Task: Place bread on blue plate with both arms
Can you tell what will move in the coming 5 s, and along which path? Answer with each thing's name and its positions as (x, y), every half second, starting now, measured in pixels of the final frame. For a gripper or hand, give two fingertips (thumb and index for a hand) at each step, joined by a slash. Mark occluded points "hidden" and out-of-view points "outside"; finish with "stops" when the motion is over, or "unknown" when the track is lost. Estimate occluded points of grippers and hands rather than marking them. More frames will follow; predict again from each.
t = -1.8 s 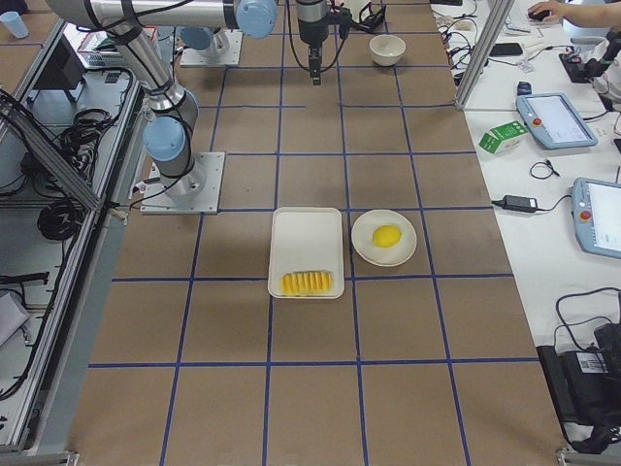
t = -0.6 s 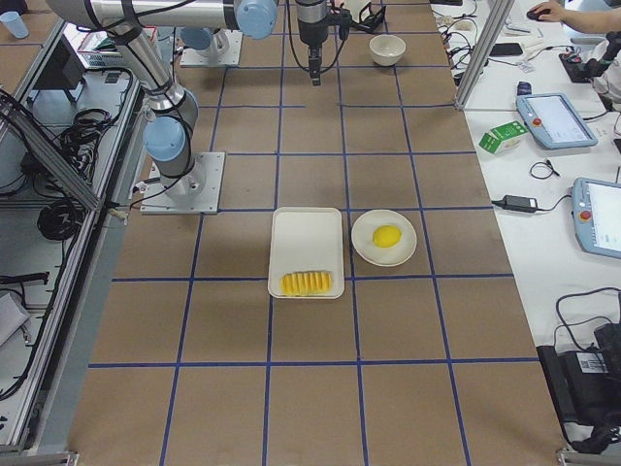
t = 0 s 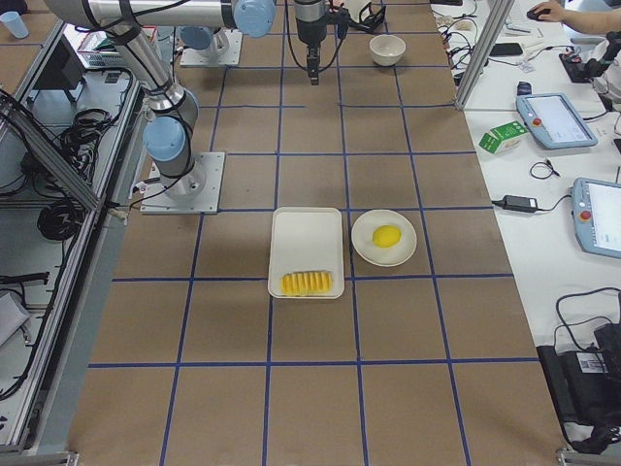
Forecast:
robot's right gripper: (317, 64)/(316, 84) (316, 68)/(315, 88) (318, 73)/(315, 93) (324, 97)/(320, 119) (322, 141)/(320, 166) (313, 190)/(312, 218) (306, 238)/(308, 267) (304, 262)/(308, 291) (303, 268)/(306, 296) (301, 273)/(303, 293) (299, 278)/(299, 282)

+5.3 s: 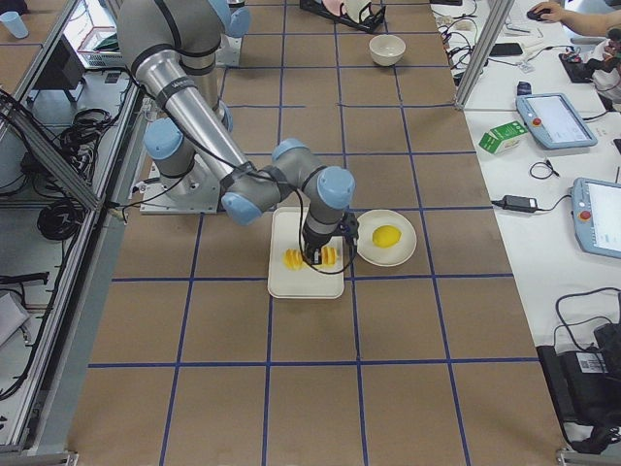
yellow ridged bread: (310, 257) (317, 213) (324, 169) (327, 136) (327, 115) (326, 101) (325, 90) stops
robot's right gripper: (306, 258)/(307, 261) (322, 202)/(322, 204) (323, 157)/(324, 160) (324, 129)/(325, 131) (324, 109)/(324, 111) (323, 95)/(323, 97) (322, 88)/(321, 90) (321, 85)/(320, 87) stops

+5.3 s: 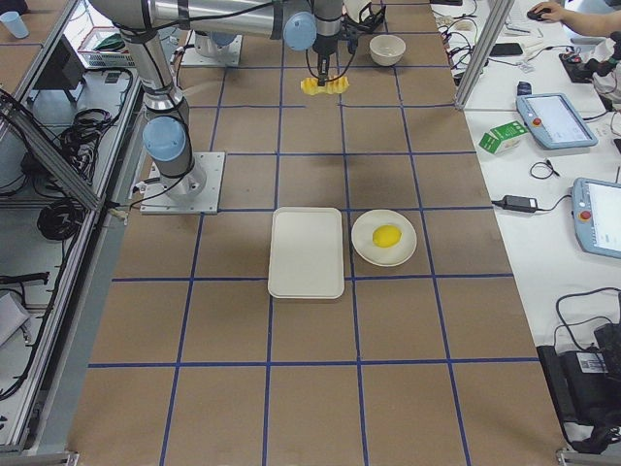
yellow ridged bread: (325, 85) (325, 86) (324, 87) (325, 87) (327, 88) (331, 88) (338, 86) (339, 88) (335, 92) (332, 96) (331, 99)
blue plate: hidden hidden hidden (344, 87) (339, 97) (337, 102) stops
human hand: (540, 18)/(529, 13) (540, 18)/(529, 13) (540, 18)/(529, 13) (540, 18)/(529, 13) (540, 18)/(529, 13) (540, 18)/(529, 12) (541, 17)/(530, 10) (550, 26)/(539, 20) (564, 42)/(556, 38) (578, 57)/(572, 54) (578, 57)/(572, 54)
robot's left gripper: outside (344, 12)/(344, 12) (340, 51)/(340, 51) (329, 77)/(329, 77) (328, 84)/(328, 84) (332, 75)/(338, 78) (342, 39)/(352, 44) outside/(342, 2) outside outside outside
robot's right gripper: (321, 84)/(321, 86) (320, 86)/(320, 88) (320, 87)/(320, 88) (320, 87)/(320, 89) (323, 87)/(323, 89) (328, 89)/(328, 91) (337, 87)/(337, 88) (336, 87)/(336, 88) (333, 94)/(332, 95) (329, 95)/(329, 97) (329, 91)/(328, 103)

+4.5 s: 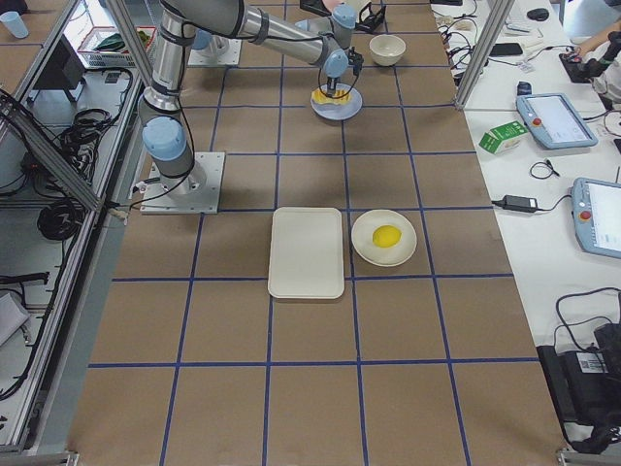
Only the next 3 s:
robot's right gripper: (329, 95)/(329, 97) (329, 92)/(328, 102) (338, 80)/(336, 96) (344, 70)/(339, 88) (324, 61)/(319, 80) (315, 67)/(310, 87) (311, 71)/(305, 91)

